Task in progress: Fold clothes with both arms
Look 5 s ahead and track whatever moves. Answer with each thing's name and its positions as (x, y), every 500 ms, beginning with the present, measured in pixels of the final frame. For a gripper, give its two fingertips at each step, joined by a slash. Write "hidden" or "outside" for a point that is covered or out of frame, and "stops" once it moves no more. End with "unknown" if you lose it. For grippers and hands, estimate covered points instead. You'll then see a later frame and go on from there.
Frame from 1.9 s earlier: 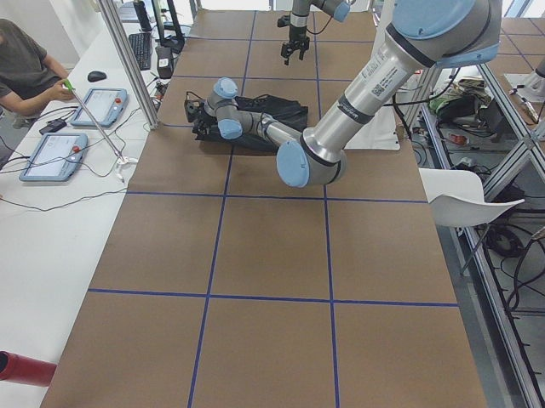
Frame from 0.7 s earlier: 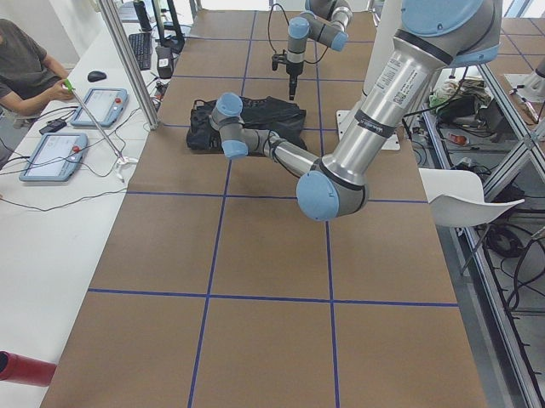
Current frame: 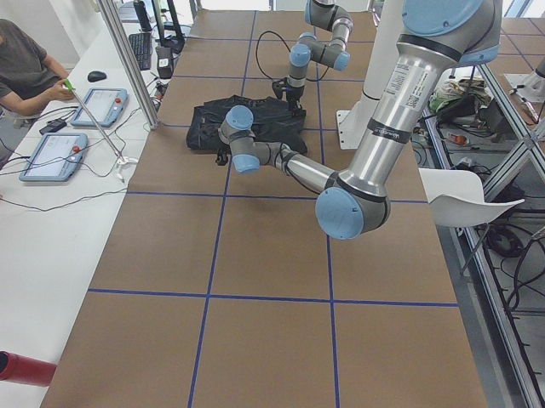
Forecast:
robot's right gripper: (294, 117)/(291, 111) (296, 119)/(293, 114) (294, 115)/(294, 115) (306, 103)/(306, 103) (308, 100)/(308, 99) (308, 102)/(306, 94) (297, 104)/(306, 97) (290, 101)/(303, 98) (291, 103)/(303, 100) stops

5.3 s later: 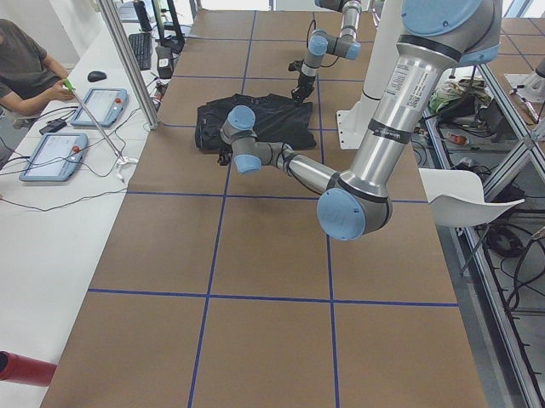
robot's left gripper: (220, 161)/(219, 142) (220, 161)/(219, 142) (227, 152)/(223, 133) (265, 138)/(256, 121) (294, 143)/(284, 128) (311, 147)/(302, 134) (313, 147)/(305, 136) (314, 146)/(307, 136) (314, 144)/(309, 137) (315, 130)/(315, 130) (320, 107)/(319, 107)
robot's right gripper: (296, 106)/(301, 105) (298, 104)/(298, 104) (300, 100)/(300, 100) (300, 98)/(301, 98) (301, 98)/(301, 98) (301, 99)/(301, 99) (301, 99)/(302, 99) (301, 99)/(302, 99) (302, 99)/(302, 99) (302, 97)/(302, 97) (308, 82)/(308, 82)

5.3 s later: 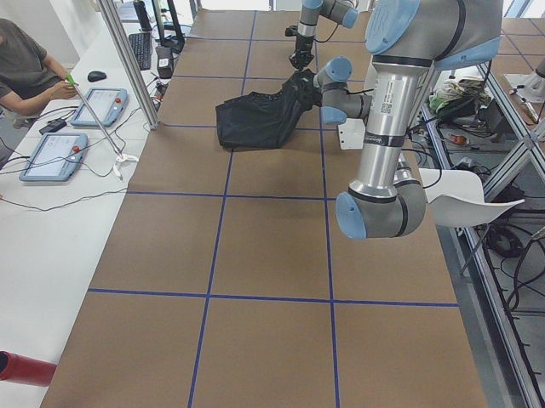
black shirt: (262, 116) (256, 117) (250, 118) (244, 119) stops
robot's left gripper: (302, 98)/(301, 97) (257, 106)/(256, 106) (220, 124)/(219, 121) (206, 135)/(197, 116) (209, 130)/(202, 110) (221, 144)/(223, 123) (215, 181)/(227, 161) (194, 237)/(216, 218) (184, 269)/(210, 249) (175, 261)/(200, 239) (176, 257)/(197, 232)
robot's right gripper: (295, 76)/(296, 76) (264, 79)/(265, 79) (233, 91)/(233, 91) (212, 91)/(222, 88) (205, 81)/(220, 76) (221, 61)/(232, 54) (247, 32)/(253, 24) (262, 10)/(263, 1) (272, 6)/outside stops

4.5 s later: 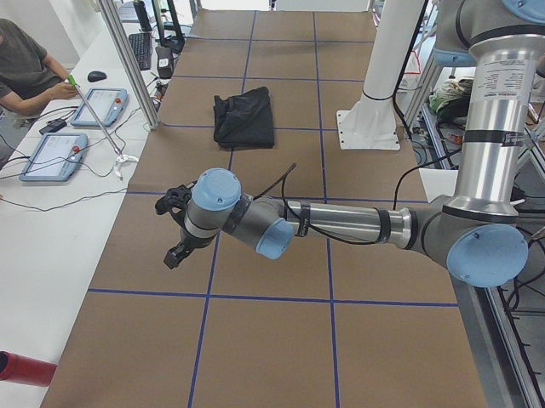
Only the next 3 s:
robot's left gripper: (174, 260)/(199, 239) (177, 257)/(197, 232) (189, 259)/(208, 234) (190, 257)/(209, 231) (192, 258)/(211, 232) (191, 250)/(211, 225) (192, 243)/(212, 219)

